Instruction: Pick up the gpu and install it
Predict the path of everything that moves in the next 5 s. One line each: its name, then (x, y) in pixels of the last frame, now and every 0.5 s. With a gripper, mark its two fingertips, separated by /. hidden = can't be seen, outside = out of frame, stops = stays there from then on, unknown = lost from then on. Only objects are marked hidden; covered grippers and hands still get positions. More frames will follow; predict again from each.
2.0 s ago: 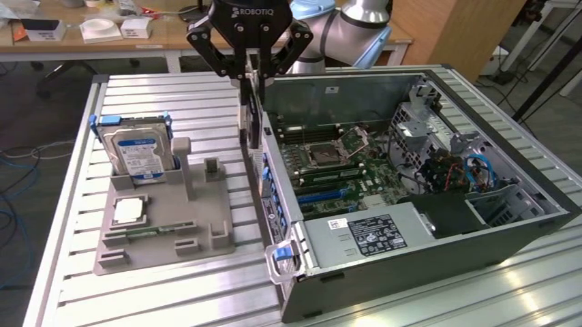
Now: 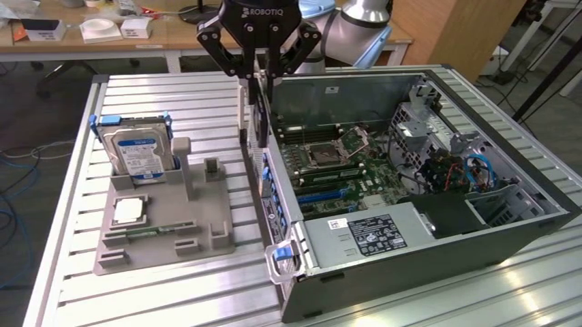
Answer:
graphics card: (261, 106) (264, 106) (267, 106) (271, 105) (274, 105) (277, 105) (280, 105) (284, 104) (287, 104) (291, 103) (295, 103)
gripper: (265, 102)/(253, 102) (267, 101)/(255, 102) (270, 101)/(258, 102) (273, 101)/(261, 102) (276, 101)/(264, 101) (279, 100)/(267, 101) (282, 100)/(270, 101) (286, 100)/(274, 101) (289, 100)/(277, 100) (292, 99)/(280, 100) (296, 99)/(285, 100)

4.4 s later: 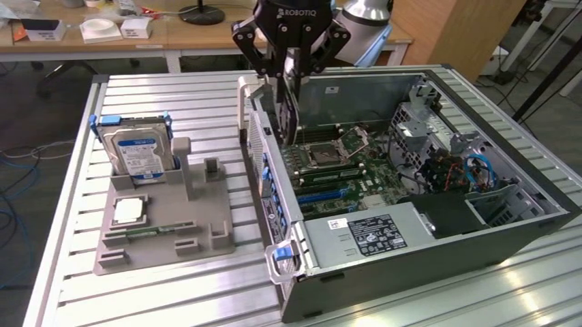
graphics card: (290, 104) (294, 103) (299, 102) (305, 102) (311, 101) (317, 101) (323, 100) (329, 100) (334, 99) (340, 99) (347, 98)
gripper: (291, 99)/(279, 100) (295, 99)/(284, 100) (302, 99)/(290, 99) (310, 98)/(298, 99) (316, 98)/(305, 98) (321, 97)/(310, 98) (326, 97)/(315, 98) (331, 97)/(320, 97) (337, 96)/(326, 97) (344, 96)/(333, 96) (350, 95)/(340, 96)

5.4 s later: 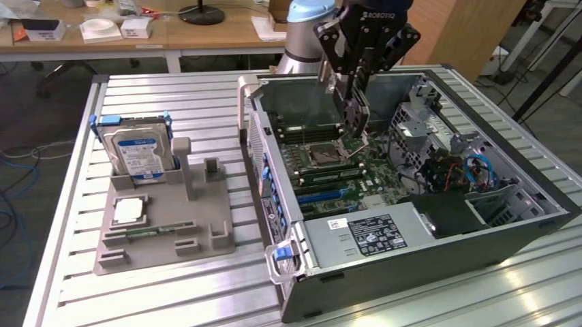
graphics card: (352, 97) (358, 97) (364, 96) (370, 95) (373, 95) stops
gripper: (356, 95)/(345, 95) (362, 94)/(352, 95) (368, 94)/(358, 95) (374, 94)/(364, 94) (380, 93)/(370, 94) (384, 93)/(374, 93) stops

